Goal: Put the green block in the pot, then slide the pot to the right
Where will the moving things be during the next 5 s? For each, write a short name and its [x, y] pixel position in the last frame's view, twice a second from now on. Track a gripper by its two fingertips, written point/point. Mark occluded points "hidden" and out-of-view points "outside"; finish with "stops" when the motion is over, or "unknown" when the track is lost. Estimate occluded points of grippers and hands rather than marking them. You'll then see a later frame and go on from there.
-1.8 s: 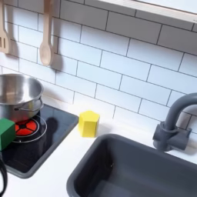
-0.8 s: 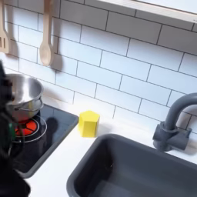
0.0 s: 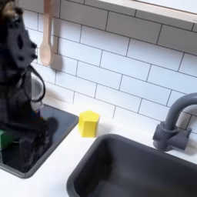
black robot gripper: [0, 155]/[27, 164] [1, 132]/[33, 141] [1, 124]/[24, 132] [0, 117]/[14, 124] [0, 114]/[13, 122] [0, 119]/[21, 127] [0, 123]/[21, 131] [0, 129]/[19, 137] [0, 135]/[16, 143] [0, 138]/[15, 147] [0, 140]/[14, 148]

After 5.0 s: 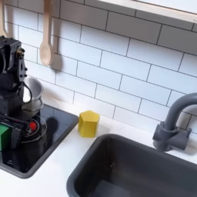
green block: [2, 136] [2, 137] [2, 138] [1, 129] [1, 113] [1, 96] [2, 85] [3, 81] [7, 89] [13, 97] [18, 100]
black robot gripper: [0, 140]/[14, 148] [0, 141]/[13, 148] [0, 142]/[12, 149] [0, 132]/[11, 139] [0, 116]/[9, 122] [0, 99]/[10, 105] [0, 88]/[12, 94] [0, 84]/[14, 90] [1, 84]/[18, 89] [2, 83]/[22, 89] [2, 86]/[25, 93]

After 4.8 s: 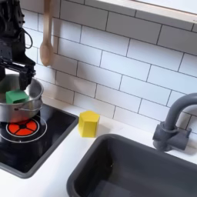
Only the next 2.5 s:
green block: [17, 99] [20, 101] [22, 102] [28, 106] [34, 112] [40, 118]
steel pot: [15, 98] [17, 100] [19, 101] [23, 106] [29, 113] [34, 118]
black robot gripper: [0, 83]/[23, 90] [4, 91]/[28, 98] [9, 99]/[33, 106] [15, 106]/[39, 112] [22, 111]/[47, 119] [28, 116]/[53, 123]

